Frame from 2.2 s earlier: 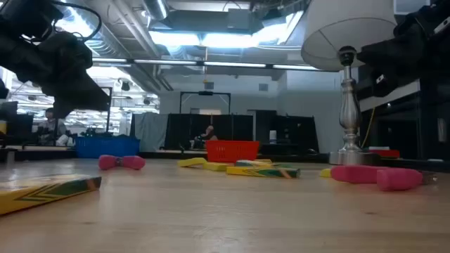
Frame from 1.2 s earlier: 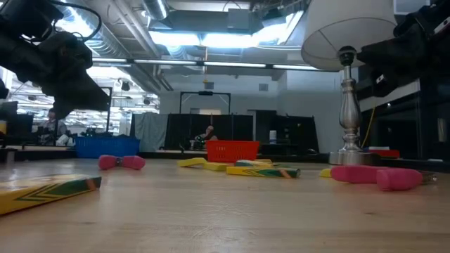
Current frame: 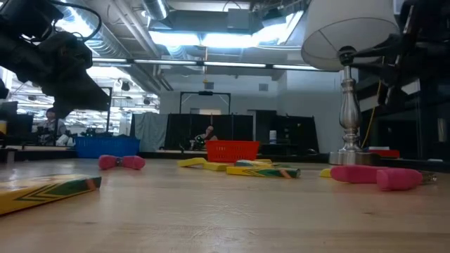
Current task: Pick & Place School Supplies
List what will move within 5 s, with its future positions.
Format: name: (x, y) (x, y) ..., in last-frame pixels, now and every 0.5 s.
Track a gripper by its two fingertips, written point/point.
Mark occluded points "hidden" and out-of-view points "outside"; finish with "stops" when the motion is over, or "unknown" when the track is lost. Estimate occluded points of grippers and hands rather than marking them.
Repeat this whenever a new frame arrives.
robot's left gripper: (109, 110)/(109, 104) (111, 109)/(112, 105) (124, 83)/(125, 75) (134, 43)/(133, 33) outside outside (167, 8)/(166, 4) (103, 55)/(99, 49) (97, 58)/(94, 51) (86, 50)/(82, 42) (82, 39)/(78, 31)
robot's right gripper: (349, 57)/(348, 65) (345, 65)/(345, 73) (346, 61)/(345, 68) (356, 21)/(353, 29) outside outside outside outside (257, 64)/(265, 74) (244, 117)/(263, 122) (240, 137)/(262, 141)

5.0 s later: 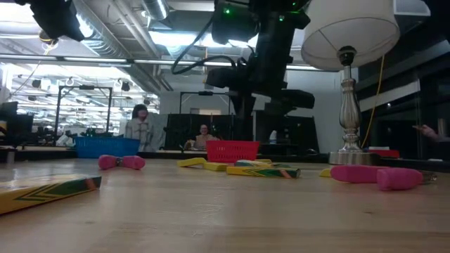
yellow and green crayon box: (254, 164) (254, 164) (257, 164) (255, 165) (251, 160) (245, 146) (239, 133) (236, 124) (238, 123) (238, 124) (235, 126)
robot's left gripper: (82, 39)/(78, 31) (81, 33)/(76, 24) (79, 33)/(74, 23) (79, 33)/(74, 23) (80, 33)/(75, 23) (79, 33)/(74, 23) (82, 33)/(78, 24) (94, 34)/(93, 25) (112, 27)/(114, 18) (134, 30)/(138, 21) (136, 30)/(140, 21)
robot's right gripper: (240, 137)/(262, 141) (241, 162)/(262, 161) (244, 164)/(263, 162) (245, 165)/(264, 163) (244, 172)/(265, 169) (249, 173)/(263, 171) (230, 147)/(243, 147) (225, 120)/(234, 120) (234, 118)/(237, 117) (233, 130)/(234, 128) (228, 127)/(229, 124)

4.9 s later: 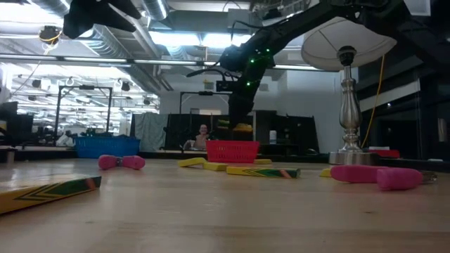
yellow and green crayon box: (263, 171) (263, 171) (263, 171) (263, 171) (264, 172) (265, 172) (265, 172) (263, 171) (258, 162) (248, 141) (238, 121)
robot's left gripper: (136, 30)/(140, 21) (137, 29)/(140, 20) (129, 28)/(131, 19) (111, 16)/(110, 5) (108, 8)/outside (110, 3)/outside (109, 3)/outside (109, 3)/outside (113, 6)/outside (116, 13)/(116, 3) (125, 20)/(128, 11)
robot's right gripper: (228, 128)/(230, 125) (230, 128)/(234, 126) (212, 112)/(219, 122) (239, 150)/(254, 151) (244, 153)/(255, 152) (249, 177)/(259, 171) (247, 176)/(257, 169) (247, 175)/(256, 168) (222, 149)/(233, 146) (216, 108)/(222, 108) (232, 121)/(235, 120)

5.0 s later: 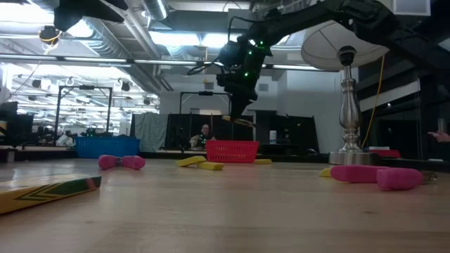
yellow and green crayon box: (39, 191) (39, 191) (39, 191) (39, 191) (39, 191) (39, 191) (39, 191) (39, 191) (39, 191) (34, 176) (34, 179)
robot's left gripper: (125, 20)/(128, 11) (137, 21)/(141, 11) (137, 20)/(140, 11) (104, 39)/(106, 32) (54, 31)/(49, 21) outside outside (31, 135)/(55, 106) (26, 184)/(54, 160) (10, 192)/(35, 172) outside/(15, 181)
robot's right gripper: (232, 121)/(235, 120) (225, 120)/(228, 120) (224, 120)/(229, 121) (204, 91)/(212, 105) (139, 45)/(163, 72) outside/(235, 18) outside outside outside outside outside

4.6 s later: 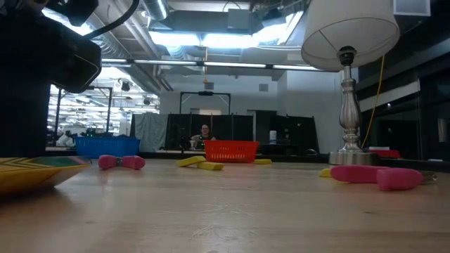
yellow and green crayon box: (32, 173) (35, 181) (37, 189) (39, 194) (39, 194) (39, 194) (39, 194) (39, 194) (39, 194) (39, 195) (24, 187)
robot's left gripper: (4, 194)/(29, 175) outside/(3, 186) (7, 187)/(43, 152) (48, 163)/(82, 124) (43, 167)/(76, 132) (43, 171)/(78, 139) (49, 175)/(84, 147) (42, 173)/(78, 140) (41, 175)/(77, 144) (53, 169)/(91, 134) (46, 199)/(85, 168)

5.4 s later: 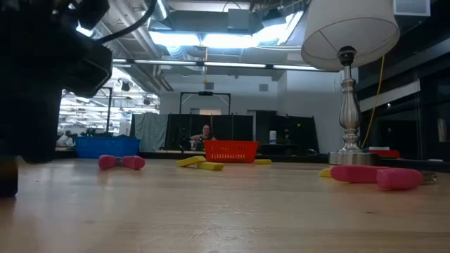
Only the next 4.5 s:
yellow and green crayon box: (4, 177) (7, 192) (7, 195) (7, 195) (7, 196) (28, 165) (124, 126) (216, 99) (225, 116) (228, 123)
robot's left gripper: (7, 213)/(42, 190) outside/(7, 194) outside outside outside outside (162, 100)/(171, 99) (211, 103)/(219, 101) (222, 121)/(229, 118) (224, 123)/(231, 122)

